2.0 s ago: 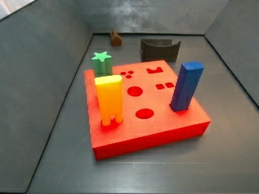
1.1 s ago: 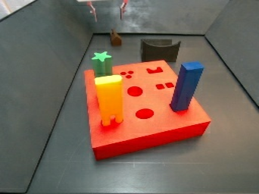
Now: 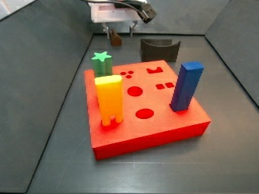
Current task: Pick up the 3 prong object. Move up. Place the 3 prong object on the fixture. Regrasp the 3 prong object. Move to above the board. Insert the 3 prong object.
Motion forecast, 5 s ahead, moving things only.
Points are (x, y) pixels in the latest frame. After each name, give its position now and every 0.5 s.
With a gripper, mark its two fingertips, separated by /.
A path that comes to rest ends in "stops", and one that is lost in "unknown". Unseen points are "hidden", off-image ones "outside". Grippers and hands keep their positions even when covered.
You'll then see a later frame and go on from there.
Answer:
brown 3 prong object: (116, 38) (116, 38) (117, 38) (118, 38) (117, 36) (117, 26) (117, 15) (117, 2) hidden (130, 1) (144, 2)
gripper: (130, 37)/(111, 38) (127, 42)/(107, 44) (122, 43)/(114, 44) (123, 43)/(114, 43) (123, 41)/(114, 41) (123, 31)/(114, 32) (123, 20)/(114, 21) (123, 6)/(112, 7) outside/(115, 1) (138, 5)/(127, 6) (151, 8)/(139, 9)

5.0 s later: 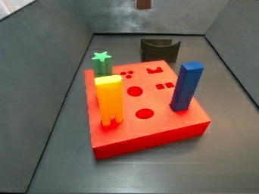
brown 3 prong object: (144, 2) (154, 1) (161, 1) (163, 3) (162, 11) (161, 28) (161, 40) stops
gripper: (151, 8)/(139, 9) (162, 6)/(150, 7) (170, 5)/(158, 6) (171, 5)/(159, 6) (170, 12)/(158, 13) (168, 35)/(157, 35) (168, 43)/(157, 43) (175, 41)/(151, 41) (179, 23)/(153, 22) (185, 6)/(156, 3) (186, 2)/outside

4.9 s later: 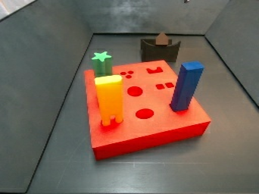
gripper: (186, 2)/outside (185, 3)/outside (183, 2)/outside outside outside outside (173, 21)/(148, 21) (171, 36)/(147, 37) (171, 43)/(148, 43) (165, 43)/(154, 43) (170, 29)/(159, 27)

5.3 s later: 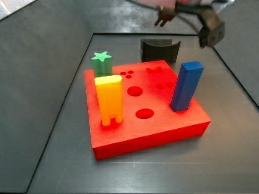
brown 3 prong object: (166, 15) hidden hidden hidden hidden hidden hidden (119, 8) (121, 25) (123, 42) (125, 53)
gripper: (172, 17)/(160, 15) outside outside outside outside outside outside outside (135, 35)/(120, 30) (135, 48)/(122, 43) (136, 53)/(123, 49)

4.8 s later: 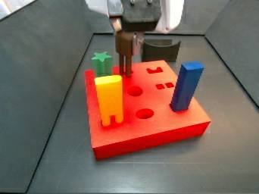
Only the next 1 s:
gripper: (135, 53)/(123, 48) (136, 52)/(124, 47) (136, 59)/(124, 54)

